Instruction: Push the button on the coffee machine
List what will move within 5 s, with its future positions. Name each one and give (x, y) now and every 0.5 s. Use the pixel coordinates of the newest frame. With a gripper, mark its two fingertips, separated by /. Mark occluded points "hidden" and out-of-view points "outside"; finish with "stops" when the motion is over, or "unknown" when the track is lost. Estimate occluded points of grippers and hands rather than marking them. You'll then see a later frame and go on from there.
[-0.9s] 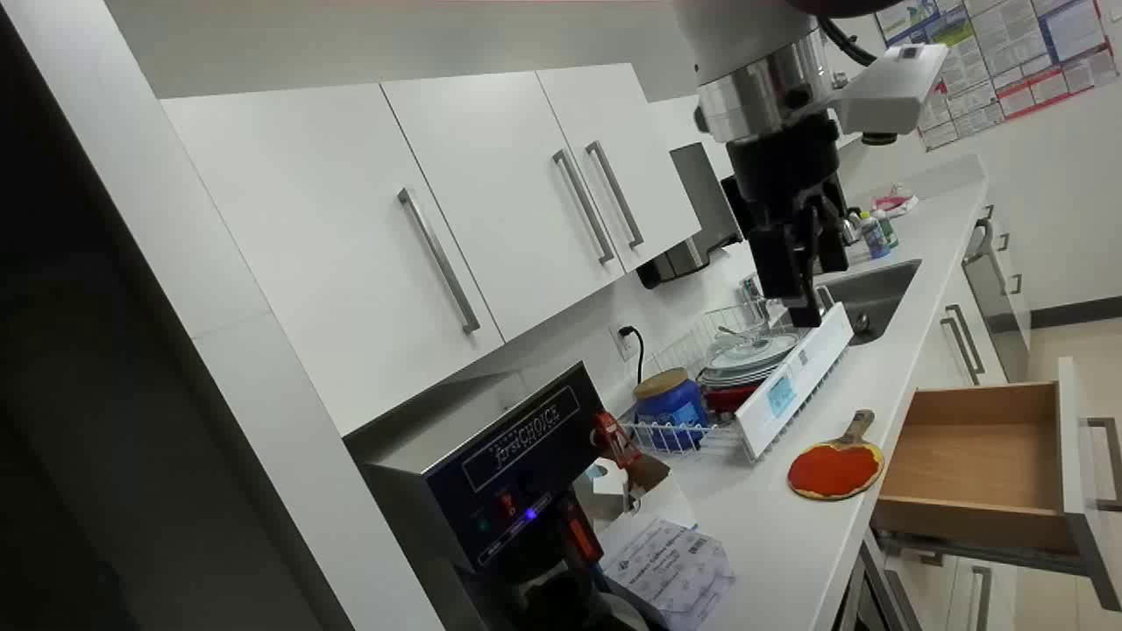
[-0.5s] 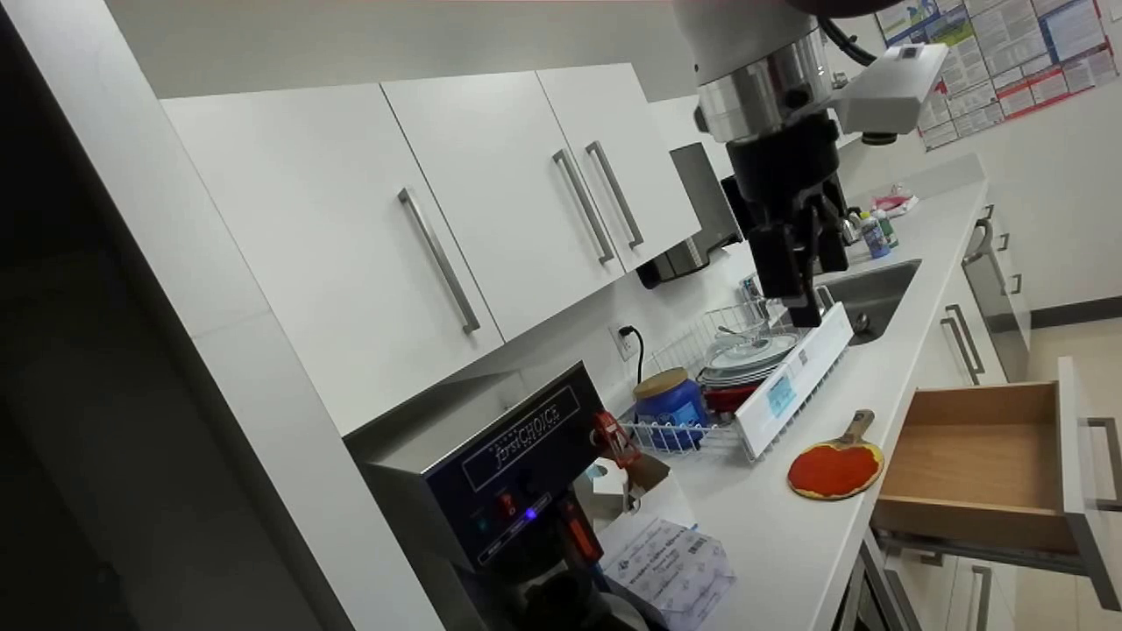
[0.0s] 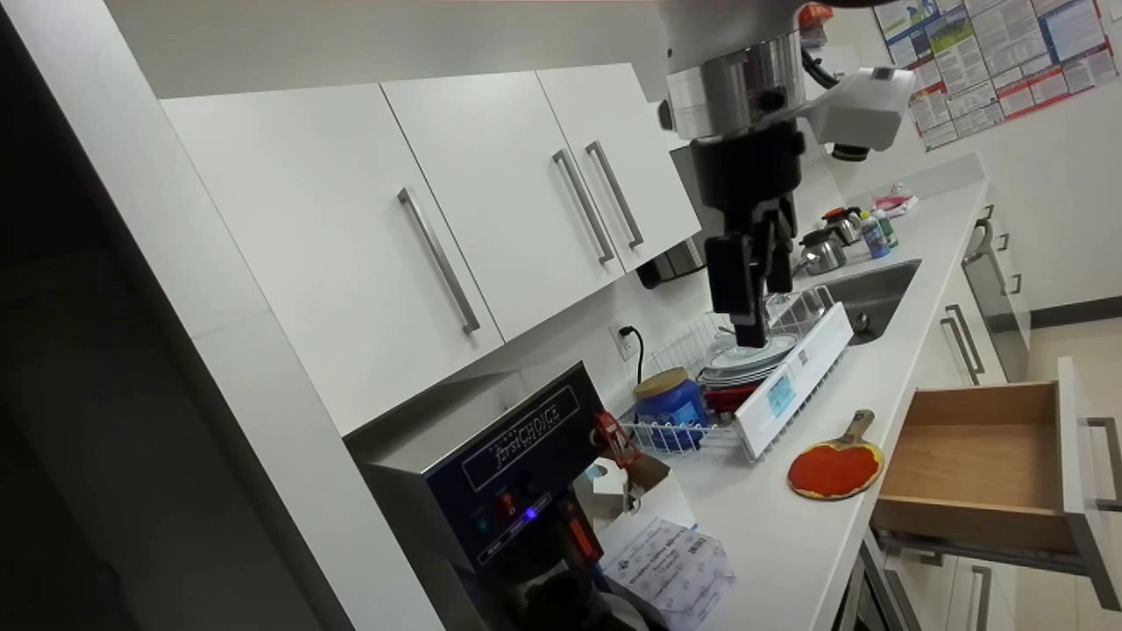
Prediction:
gripper: (776, 293)/(751, 343) (703, 349)/(662, 400) (639, 425)/(580, 484) (637, 430)/(577, 490) (610, 448)/(572, 480) (563, 479)/(562, 479) (542, 492)/(541, 493) (530, 509)/(529, 509) stops

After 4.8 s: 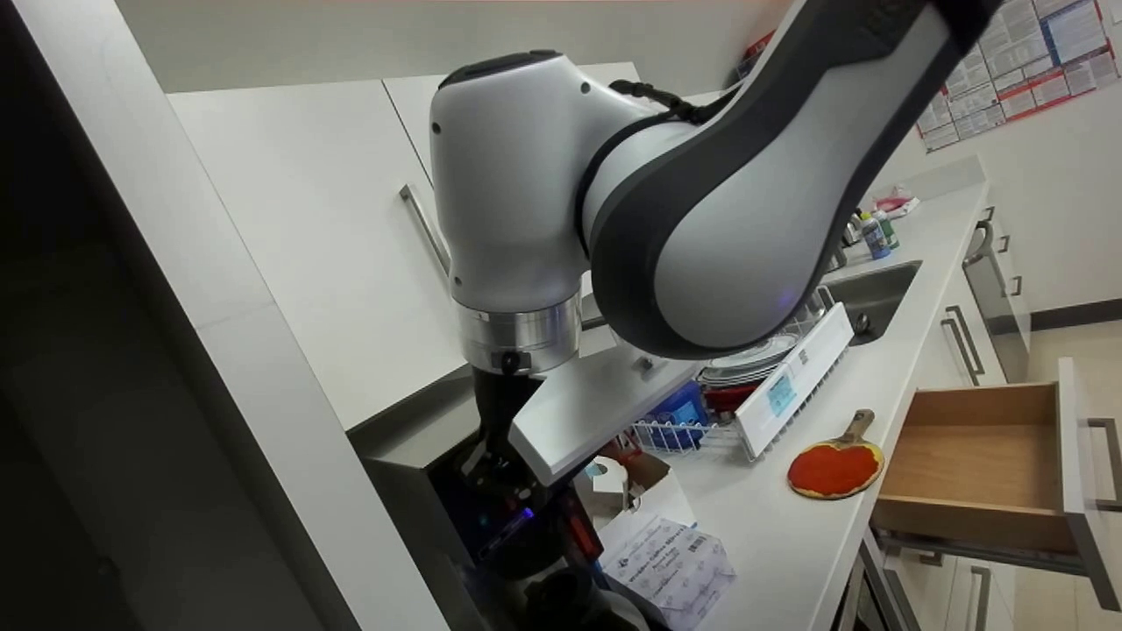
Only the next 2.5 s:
gripper: (534, 503)/(533, 503) (525, 506)/(524, 506) (513, 506)/(512, 507) (511, 503)/(511, 504) (503, 516)/(502, 517) (544, 503)/(543, 504)

